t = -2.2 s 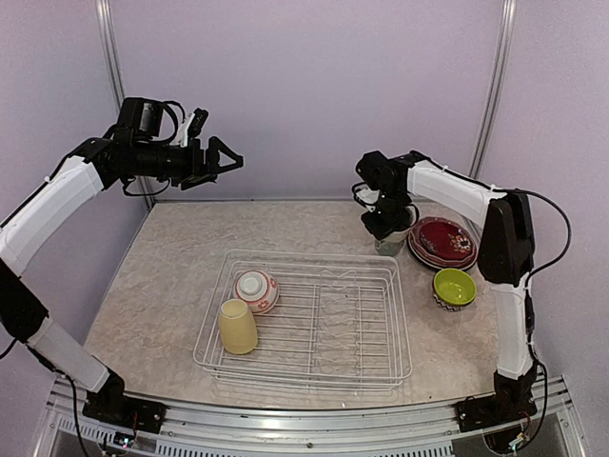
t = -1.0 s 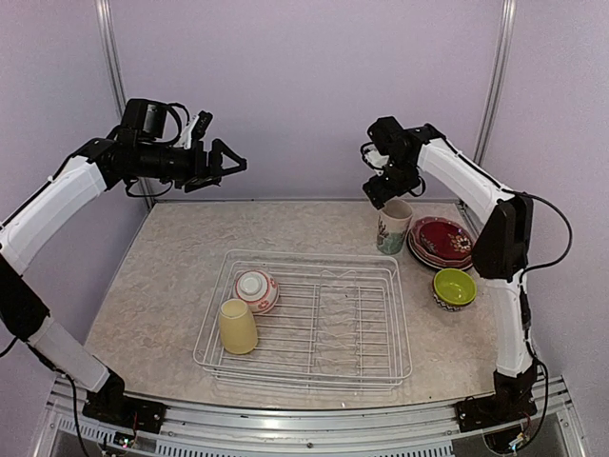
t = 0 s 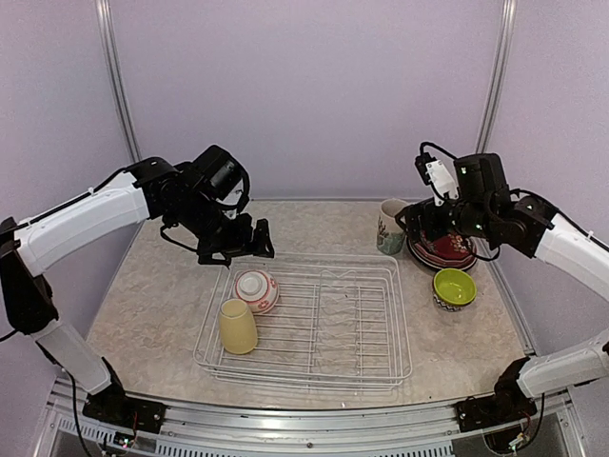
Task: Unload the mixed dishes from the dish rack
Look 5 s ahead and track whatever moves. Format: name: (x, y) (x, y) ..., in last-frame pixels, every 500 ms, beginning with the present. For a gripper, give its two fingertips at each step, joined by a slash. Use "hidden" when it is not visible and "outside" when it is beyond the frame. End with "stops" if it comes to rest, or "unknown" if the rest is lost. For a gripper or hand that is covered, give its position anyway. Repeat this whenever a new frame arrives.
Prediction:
yellow mug: (238, 327) (238, 327) (238, 327) (238, 327) (238, 327) (243, 323) (253, 302) (269, 259) (301, 230) (324, 227) (334, 227)
robot's left gripper: (231, 262)/(273, 255) (219, 293)/(265, 281) (217, 307)/(261, 297) (218, 318)/(257, 311) (219, 323)/(254, 318) (225, 322)/(258, 319) (233, 293)/(268, 282) (250, 259)/(273, 238) (287, 222)/(301, 199) (315, 227)/(327, 207) (316, 229)/(327, 205)
robot's right gripper: (396, 218)/(431, 205) (397, 229)/(432, 214) (396, 228)/(431, 213) (395, 230)/(429, 215) (394, 234)/(428, 219) (394, 234)/(428, 219) (385, 230)/(417, 218) (343, 237)/(361, 235) (327, 231)/(328, 236) (329, 226)/(328, 228) (333, 226)/(333, 226)

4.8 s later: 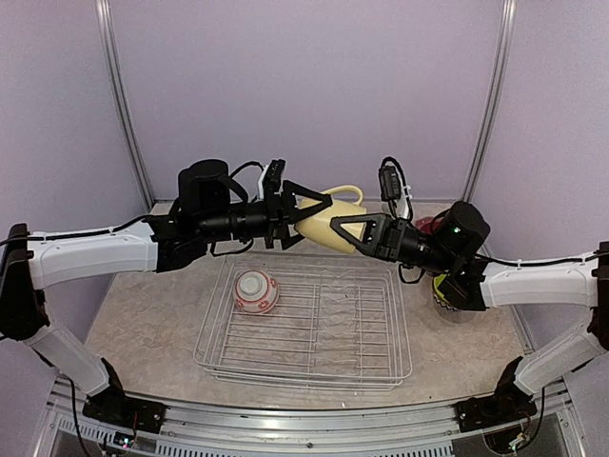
yellow mug: (331, 222) (339, 233) (384, 224) (384, 210) hidden (365, 235) (366, 240) (362, 243) stops
robot's left gripper: (320, 223)/(329, 202) (284, 228)/(299, 204) (208, 150)/(234, 133) (196, 158)/(230, 152) (195, 165)/(228, 161) (209, 178)/(246, 183) (211, 184)/(248, 190) (210, 186)/(247, 191) (212, 185)/(249, 189) (232, 210)/(269, 212) (231, 249)/(271, 243)
robot's right gripper: (333, 222)/(332, 222) (334, 234)/(335, 234) (370, 233)/(371, 233) (371, 217)/(373, 216) (359, 229)/(361, 228) (351, 239)/(353, 239) (357, 248)/(359, 247) (349, 247)/(361, 243) (339, 222)/(361, 212) (346, 233)/(373, 226) (332, 226)/(356, 223)

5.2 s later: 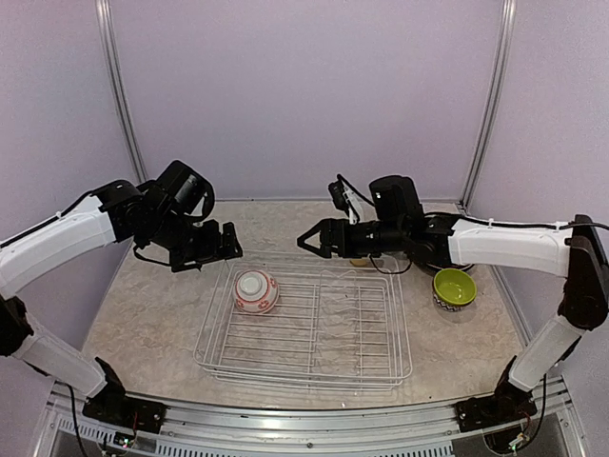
red and white patterned bowl: (256, 291) (256, 291) (255, 291) (255, 291) (253, 291) (251, 291) (242, 287) (243, 285) (250, 285) (270, 267) (322, 216)
robot's left gripper: (202, 264)/(241, 253) (190, 291)/(216, 279) (198, 300)/(217, 291) (208, 306)/(223, 298) (212, 307)/(226, 301) (213, 309)/(226, 303) (214, 310)/(227, 304) (215, 312)/(227, 306) (212, 311)/(225, 305) (198, 293)/(216, 284) (173, 280)/(195, 268)
robot's right gripper: (299, 243)/(320, 245) (257, 265)/(282, 274) (258, 282)/(284, 293) (255, 283)/(280, 296) (251, 281)/(277, 295) (249, 279)/(271, 291) (242, 271)/(256, 281) (238, 273)/(245, 278) (243, 276)/(243, 277) (241, 278)/(242, 278) (320, 232)/(321, 232)

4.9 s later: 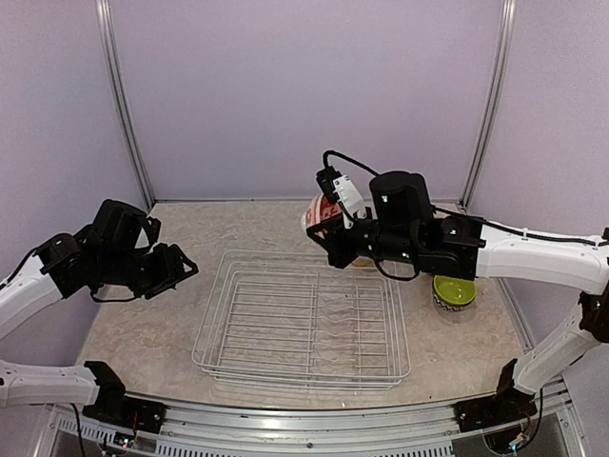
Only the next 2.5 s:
red and white patterned bowl: (322, 216) hidden (465, 263) (459, 280) (457, 286) (456, 285)
robot's left gripper: (175, 281)/(196, 269) (161, 271)/(189, 255) (161, 273)/(193, 255) (161, 273)/(192, 255) (159, 273)/(190, 254) (146, 239)/(177, 217)
robot's right gripper: (310, 231)/(311, 230) (438, 235)/(439, 235) (442, 267)/(443, 267) (440, 282)/(441, 282) (436, 288)/(447, 284) (445, 234)/(476, 228)

